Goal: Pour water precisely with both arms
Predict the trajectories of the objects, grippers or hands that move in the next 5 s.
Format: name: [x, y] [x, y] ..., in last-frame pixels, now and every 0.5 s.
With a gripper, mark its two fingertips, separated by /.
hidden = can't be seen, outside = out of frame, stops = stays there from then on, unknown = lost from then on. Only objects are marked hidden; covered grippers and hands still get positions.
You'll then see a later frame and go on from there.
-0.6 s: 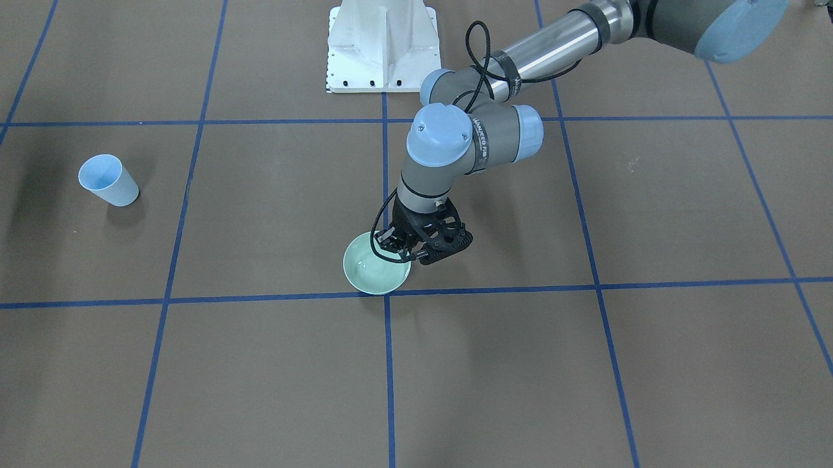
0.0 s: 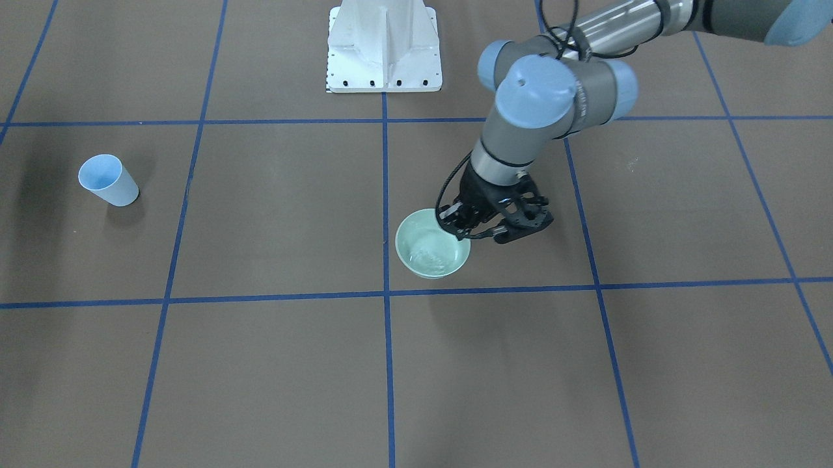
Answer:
pale green bowl: [432, 244] [519, 220] [605, 195] [659, 187] [681, 195] [703, 203] stops
robot's left gripper: [460, 236]/[459, 236] [600, 203]/[599, 203] [663, 186]/[662, 186] [673, 179]/[672, 179] [717, 190]/[716, 190] [730, 201]/[725, 202] [752, 200]/[723, 200] [810, 208]/[764, 206] outside outside outside

